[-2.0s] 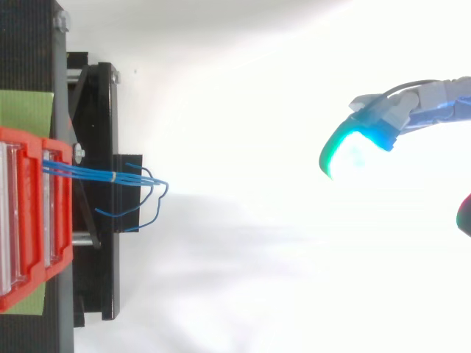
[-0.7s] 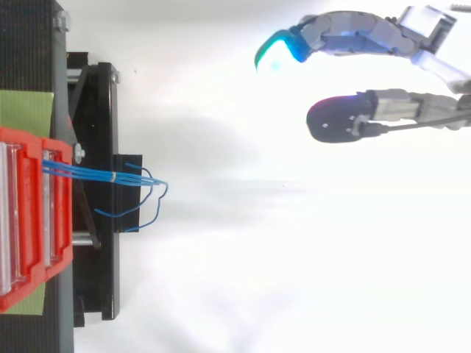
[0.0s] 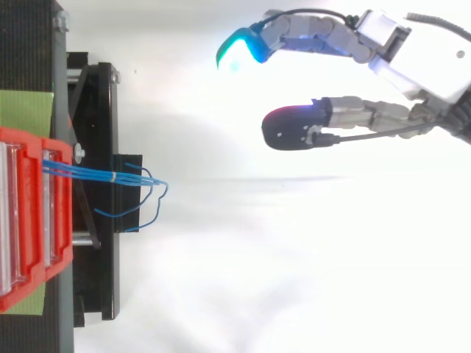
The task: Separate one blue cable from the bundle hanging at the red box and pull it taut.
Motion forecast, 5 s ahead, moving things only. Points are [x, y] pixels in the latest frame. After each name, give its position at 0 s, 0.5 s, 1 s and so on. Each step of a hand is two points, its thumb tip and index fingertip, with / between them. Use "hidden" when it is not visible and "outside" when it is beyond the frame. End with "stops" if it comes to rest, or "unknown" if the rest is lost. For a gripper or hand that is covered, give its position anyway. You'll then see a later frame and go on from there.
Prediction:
blue cable with yellow tag: [137, 182] [137, 182] [137, 182] [137, 182] [137, 182] [137, 182] [137, 182] [137, 188] [136, 200] [135, 206] [135, 204]
blue cable: [130, 183] [130, 183] [130, 183] [130, 183] [130, 183] [130, 183] [130, 184] [129, 189] [129, 202] [129, 209] [129, 208]
blue cable: [124, 175] [124, 175] [124, 175] [124, 175] [124, 175] [124, 175] [124, 176] [124, 181] [123, 192] [123, 198] [123, 197]
robot hand with glowing fingertips: [263, 121]/[229, 74] [216, 135]/[186, 90] [197, 149]/[164, 101] [177, 171]/[144, 124] [168, 180]/[135, 134] [162, 200]/[130, 155] [155, 226]/[122, 177] [152, 239]/[121, 190] [150, 248]/[122, 206] [146, 253]/[121, 215] [142, 249]/[120, 214]

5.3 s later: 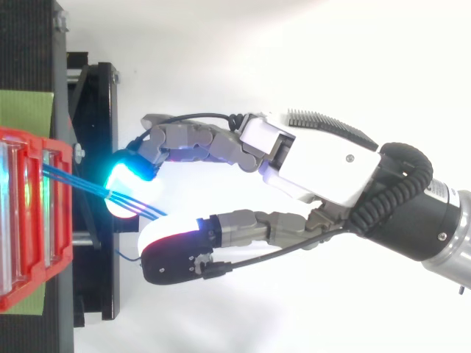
blue cable with yellow tag: [135, 204] [136, 199] [140, 186] [139, 184] [136, 184] [133, 182] [132, 181] [137, 180] [141, 184] [141, 194] [150, 192]
blue cable: [130, 208] [130, 202] [133, 188] [132, 187] [130, 186] [127, 185] [126, 183] [130, 183] [132, 187] [132, 197] [136, 196]
blue cable: [123, 196] [123, 192] [128, 180] [126, 178] [124, 177] [121, 176] [121, 175] [126, 175] [129, 179] [130, 188] [138, 188]
robot hand with glowing fingertips: [139, 247]/[119, 214] [140, 238]/[119, 210] [146, 217]/[126, 195] [142, 214]/[123, 192] [137, 213]/[119, 192] [133, 211]/[116, 192] [130, 211]/[114, 193] [126, 211]/[119, 198] [126, 214]/[124, 205] [132, 222]/[128, 216] [150, 224]/[146, 211]

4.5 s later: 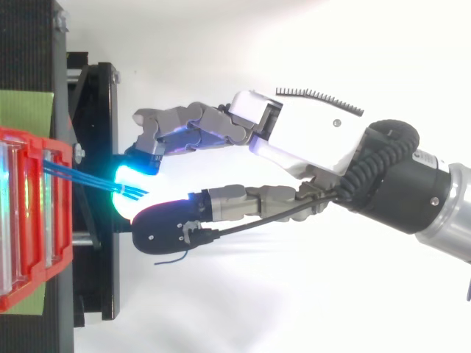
blue cable with yellow tag: [141, 194] [150, 192] [158, 191] [163, 189] [163, 187] [161, 186] [163, 187] [165, 180] [166, 178] stops
blue cable: [132, 197] [136, 196] [140, 195] [143, 194] [142, 191] [141, 190] [141, 194] [136, 192] [128, 190] [126, 189] [124, 188]
blue cable: [130, 188] [138, 188] [146, 188] [151, 187] [151, 185] [150, 185] [153, 185] [155, 179] [155, 178] stops
robot hand with glowing fingertips: [132, 222]/[128, 216] [150, 224]/[146, 211] [169, 226]/[165, 207] [180, 221]/[178, 202] [179, 208]/[180, 199] [176, 207]/[178, 200] [182, 216]/[180, 201] [185, 209]/[182, 197] [179, 192]/[179, 192] stops

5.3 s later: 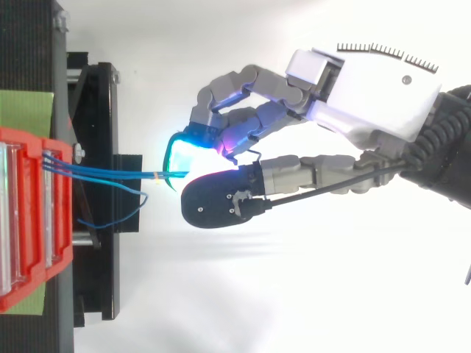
blue cable with yellow tag: [166, 175] [166, 177] [168, 179] [170, 179] [171, 177] [171, 172] [171, 165] stops
robot hand with glowing fingertips: [182, 193]/[180, 190] [184, 205]/[181, 195] [185, 208]/[183, 200] [184, 200]/[184, 201] [183, 193]/[184, 200] [191, 204]/[185, 190] [185, 182]/[185, 181] [183, 177]/[185, 179] [183, 179]/[182, 175] stops

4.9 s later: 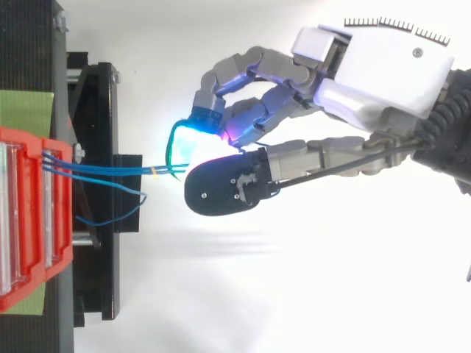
blue cable: [155, 173] [156, 172] [155, 175] [151, 178] [151, 177] [150, 177] [149, 179] [149, 179] [147, 176] [135, 163] [123, 153]
robot hand with glowing fingertips: [184, 183]/[181, 179] [183, 182]/[182, 178] [184, 185]/[182, 179] [193, 202]/[182, 179] [194, 201]/[185, 179] [194, 194]/[187, 178] [196, 194]/[189, 179] [191, 177]/[192, 179] [189, 169]/[192, 179] [190, 175]/[192, 179] [193, 183]/[192, 179]

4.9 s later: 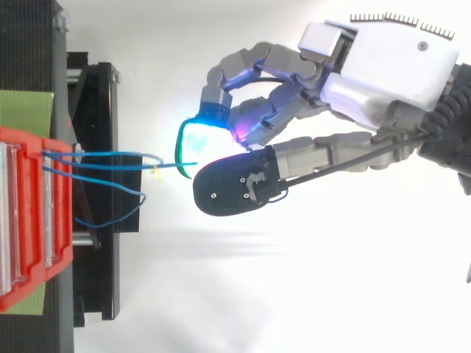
blue cable with yellow tag: [177, 165] [180, 164] [182, 162] [184, 162] [185, 163] [187, 164] [189, 165] [182, 170] [180, 179] [177, 190] [186, 202]
blue cable: [124, 154] [122, 149] [121, 144] [120, 140] [120, 140] [119, 139] [120, 140] [120, 140] [121, 144] [121, 146] [123, 152]
robot hand with glowing fingertips: [193, 183]/[192, 179] [192, 182]/[192, 179] [192, 180]/[192, 179] [191, 180]/[192, 179] [189, 183]/[191, 181] [187, 185]/[190, 183] [190, 185]/[191, 185] [182, 189]/[181, 192] [184, 196]/[182, 202] [180, 208]/[175, 213] [180, 218]/[176, 222]

